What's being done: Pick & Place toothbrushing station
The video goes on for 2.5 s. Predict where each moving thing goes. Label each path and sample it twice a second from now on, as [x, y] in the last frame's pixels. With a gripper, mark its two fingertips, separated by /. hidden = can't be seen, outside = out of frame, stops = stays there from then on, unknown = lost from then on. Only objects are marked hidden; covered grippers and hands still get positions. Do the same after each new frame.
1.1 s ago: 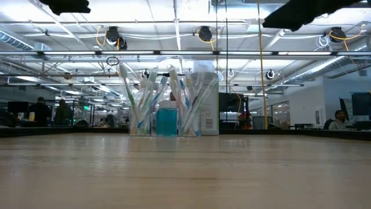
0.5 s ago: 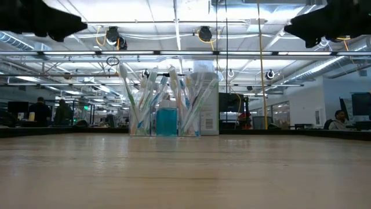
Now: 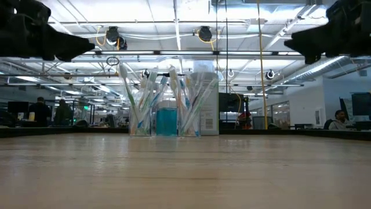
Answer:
robot's right gripper: [293, 32]/[287, 38] [290, 42]/[285, 49] [290, 46]/[285, 53] stops

